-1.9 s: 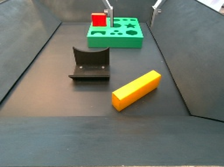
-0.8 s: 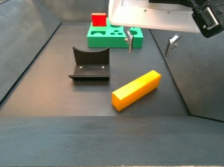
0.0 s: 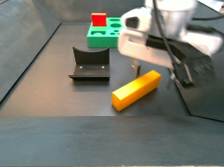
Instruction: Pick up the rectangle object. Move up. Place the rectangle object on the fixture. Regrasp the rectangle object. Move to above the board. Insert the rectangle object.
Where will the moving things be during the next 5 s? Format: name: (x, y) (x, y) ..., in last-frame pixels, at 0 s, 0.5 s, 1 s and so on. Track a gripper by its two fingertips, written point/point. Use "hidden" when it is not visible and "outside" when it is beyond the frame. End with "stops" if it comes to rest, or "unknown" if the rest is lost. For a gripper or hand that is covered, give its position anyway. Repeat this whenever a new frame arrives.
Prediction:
yellow rectangular block: (137, 90) (140, 93) (143, 93) (143, 93) (143, 89) (147, 74) (151, 59) (154, 38) (145, 21) (132, 9) (117, 9)
gripper: (137, 76)/(165, 86) (139, 85)/(165, 95) (145, 86)/(157, 91) (145, 85)/(157, 90) (144, 80)/(155, 85) (147, 69)/(160, 74) (150, 54)/(165, 58) (156, 34)/(172, 37) (137, 16)/(153, 18) (121, 5)/(136, 7) (106, 0)/(121, 1)

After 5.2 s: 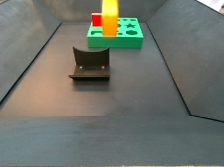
yellow rectangular block: (110, 10) (95, 18) (92, 22) (92, 31) (92, 43) (92, 48) (91, 50) stops
gripper: (102, 7)/(116, 7) (88, 12)/(101, 12) (86, 10)/(98, 10) (86, 13)/(99, 13) (87, 33)/(98, 33) (87, 38)/(98, 38) (81, 39)/(105, 39) (77, 20)/(103, 21) (74, 2)/(102, 3) outside outside

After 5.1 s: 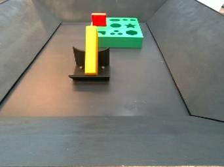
yellow rectangular block: (91, 50) (91, 50) (91, 50) (91, 50) (91, 50) (91, 50) (91, 50) (91, 50) (88, 44) (81, 24) (76, 8)
gripper: outside outside outside outside outside outside (76, 21)/(104, 19) (78, 39)/(103, 37) (83, 36)/(94, 35) (76, 17)/(89, 17) outside

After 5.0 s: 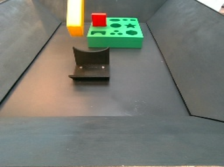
yellow rectangular block: (76, 8) (91, 3) (103, 0) hidden hidden hidden hidden hidden hidden (110, 0) (107, 0)

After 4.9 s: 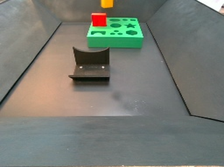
yellow rectangular block: (107, 0) (106, 0) (106, 0) (103, 0) (100, 0) (100, 0) (102, 0) (103, 0) (103, 0) (101, 0) (99, 0)

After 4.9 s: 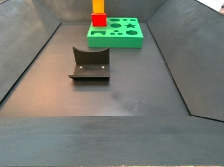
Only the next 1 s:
yellow rectangular block: (98, 0) (100, 1) (100, 9)
gripper: outside outside (101, 1)/(101, 3)

